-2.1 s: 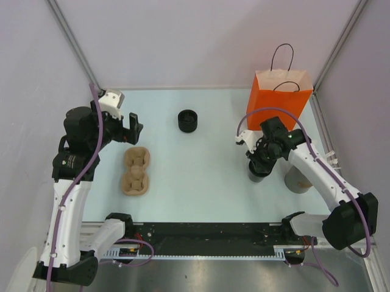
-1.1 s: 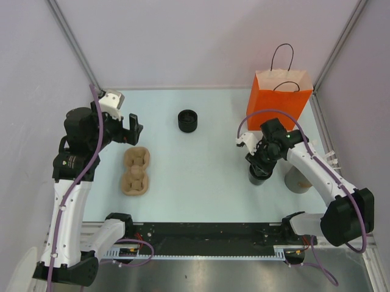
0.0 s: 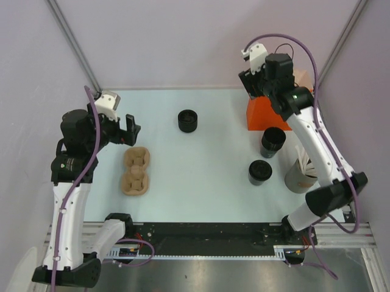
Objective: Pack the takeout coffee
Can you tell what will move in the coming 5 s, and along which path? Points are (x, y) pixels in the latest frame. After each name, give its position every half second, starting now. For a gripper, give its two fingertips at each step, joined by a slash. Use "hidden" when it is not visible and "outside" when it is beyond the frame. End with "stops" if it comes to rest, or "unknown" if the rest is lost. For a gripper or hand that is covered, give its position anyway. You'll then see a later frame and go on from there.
orange paper bag: (278, 100) (278, 100) (278, 100) (278, 100) (272, 99) (252, 111) (231, 128) (216, 139) (203, 148) stops
robot's right gripper: (250, 86)/(267, 75) (247, 82)/(261, 77) (251, 86)/(261, 83) (255, 85)/(257, 85) (246, 88)/(246, 88) (232, 98)/(232, 98) (211, 124)/(211, 124) (192, 140)/(192, 140) (181, 152)/(182, 151) (186, 160)/(189, 139) (242, 146)/(254, 120)

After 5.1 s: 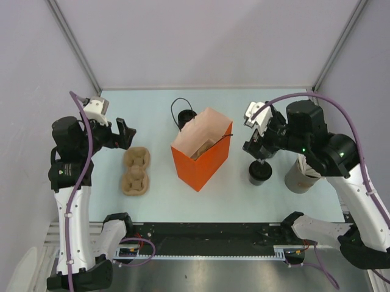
black lidded coffee cup: (260, 172) (260, 172) (260, 172) (260, 172) (260, 172) (260, 171) (260, 146) (254, 108) (220, 109) (207, 121) (206, 133)
robot's right gripper: (244, 148)/(256, 123) (256, 166)/(267, 149) (254, 177)/(259, 167) (255, 175)/(258, 170) (255, 176)/(257, 172) (257, 174)/(257, 174) (258, 154)/(258, 154) (262, 112)/(262, 112) (221, 108)/(221, 108) (204, 133)/(204, 133) (202, 136)/(202, 136)

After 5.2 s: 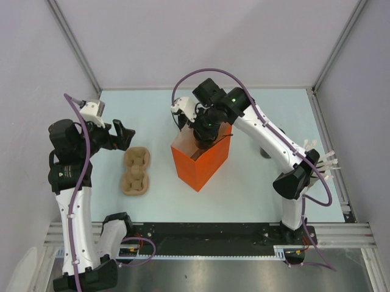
black lidded coffee cup: (205, 136) (206, 138) (207, 140) stops
robot's left gripper: (112, 125)/(134, 130) (112, 125)/(134, 130) (118, 108)/(139, 114) (154, 101)/(171, 109) (166, 102)/(181, 110) (174, 105)/(176, 106) (174, 103)/(174, 103) (174, 104)/(174, 104) stops
robot's right gripper: (203, 137)/(203, 137) (206, 139)/(206, 139) (206, 142)/(206, 142) (206, 141)/(206, 141) (208, 141)/(208, 141) (208, 141)/(208, 141) (209, 140)/(209, 140) (209, 142)/(209, 142) (211, 144)/(211, 144) (211, 144)/(211, 144) (208, 142)/(208, 142)

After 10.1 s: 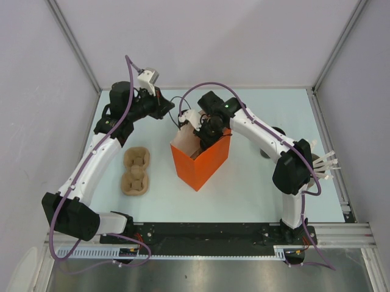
robot's left gripper: (174, 104)/(174, 104) (170, 105)/(170, 105) (166, 106)/(166, 106) (162, 104)/(162, 104) (163, 104)/(163, 104) (166, 102)/(166, 102) (166, 102)/(166, 102) (167, 103)/(167, 103) stops
robot's right gripper: (209, 147)/(209, 147) (208, 147)/(208, 147) (208, 146)/(208, 146) (209, 147)/(209, 147) (209, 148)/(209, 148) (210, 149)/(210, 149) (210, 150)/(210, 150) (210, 153)/(212, 148) (208, 156)/(213, 143) (206, 149)/(212, 130) (217, 132)/(226, 111)

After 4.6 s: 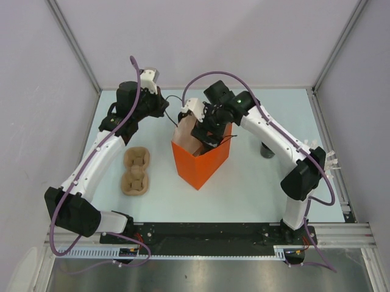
orange paper bag: (202, 148) (205, 147) (225, 145) (223, 155) (221, 153) (222, 153) (224, 154) (223, 154) (222, 153) stops
black lidded coffee cup: (211, 147) (214, 145) (233, 143) (229, 155) (230, 152) (230, 150) (231, 152) (231, 152) (230, 152) stops
robot's left gripper: (168, 103)/(168, 103) (171, 104)/(171, 104) (179, 107)/(179, 107) (185, 108)/(185, 108) (187, 110)/(187, 110) (189, 111)/(189, 111) (191, 113)/(194, 114) (194, 114)/(194, 114) (198, 110)/(198, 110) (201, 107)/(201, 107) (199, 105)/(205, 110)
robot's right gripper: (205, 146)/(212, 127) (225, 125)/(237, 105) (268, 120)/(288, 106) (260, 139)/(275, 123) (246, 140)/(261, 125) (247, 118)/(268, 105) (253, 105)/(278, 97) (290, 101)/(314, 97) (289, 141)/(304, 134) (288, 154)/(299, 148) (291, 153)/(302, 148)

